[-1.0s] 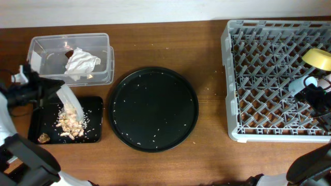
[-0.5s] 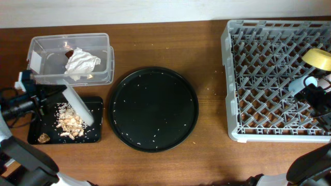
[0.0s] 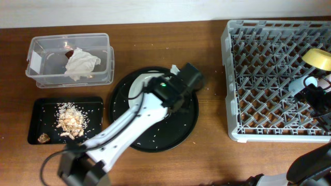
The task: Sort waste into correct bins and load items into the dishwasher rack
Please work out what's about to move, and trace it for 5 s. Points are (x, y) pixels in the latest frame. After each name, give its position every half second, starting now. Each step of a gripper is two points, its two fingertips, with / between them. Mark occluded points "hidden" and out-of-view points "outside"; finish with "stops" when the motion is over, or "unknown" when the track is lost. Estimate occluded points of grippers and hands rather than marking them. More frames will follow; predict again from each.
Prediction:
pale grey plate: (151, 95) (152, 107) (153, 108) (153, 109) (175, 93) (240, 39) (246, 41) (243, 39) stops
robot's left gripper: (175, 99)/(175, 99) (134, 85)/(148, 84) (52, 101)/(75, 80) stops
robot's right gripper: (296, 103)/(317, 125) (296, 103)/(317, 125) (217, 93)/(238, 103) (164, 111)/(178, 110) (201, 77)/(201, 77) (271, 30)/(271, 30) (261, 33)/(265, 33) (255, 87)/(292, 90) (233, 132)/(262, 132) (226, 116)/(253, 109) (232, 112)/(259, 110)

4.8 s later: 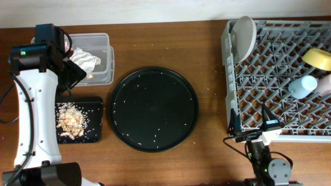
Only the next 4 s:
robot's left gripper: (52, 101)/(75, 80) (52, 101)/(75, 80) (52, 104)/(75, 83) (85, 116)/(107, 106) (92, 123)/(117, 122) (85, 118)/(113, 118) stops

